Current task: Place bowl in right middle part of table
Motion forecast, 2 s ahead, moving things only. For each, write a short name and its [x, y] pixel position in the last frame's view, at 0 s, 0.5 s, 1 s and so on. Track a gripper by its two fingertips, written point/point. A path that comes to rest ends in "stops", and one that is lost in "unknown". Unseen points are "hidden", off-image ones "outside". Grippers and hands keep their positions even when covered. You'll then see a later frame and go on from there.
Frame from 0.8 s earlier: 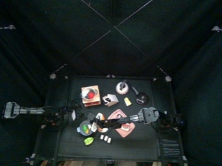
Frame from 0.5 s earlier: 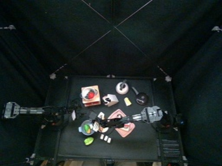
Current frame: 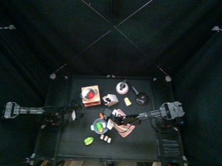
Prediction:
blue bowl with toy vegetables: [100, 126] [117, 120] [130, 115] [135, 112] [135, 112]
robot's right gripper: [102, 120]/[103, 119] [120, 118]/[120, 117] [135, 108]/[135, 108] [139, 107]/[140, 107] [138, 108]/[141, 106]

